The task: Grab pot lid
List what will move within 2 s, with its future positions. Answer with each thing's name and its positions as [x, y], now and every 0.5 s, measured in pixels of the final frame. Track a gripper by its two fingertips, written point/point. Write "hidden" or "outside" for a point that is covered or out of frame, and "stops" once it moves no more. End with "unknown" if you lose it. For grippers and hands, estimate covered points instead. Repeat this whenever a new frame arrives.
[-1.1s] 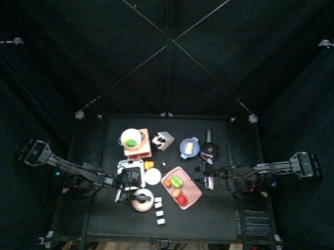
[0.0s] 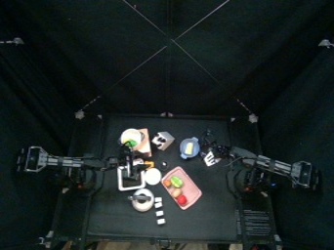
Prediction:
robot's right gripper: [198, 161]/[205, 157] [207, 154]/[214, 151] [207, 149]/[215, 147] [205, 151]/[213, 148] [205, 152]/[212, 149]

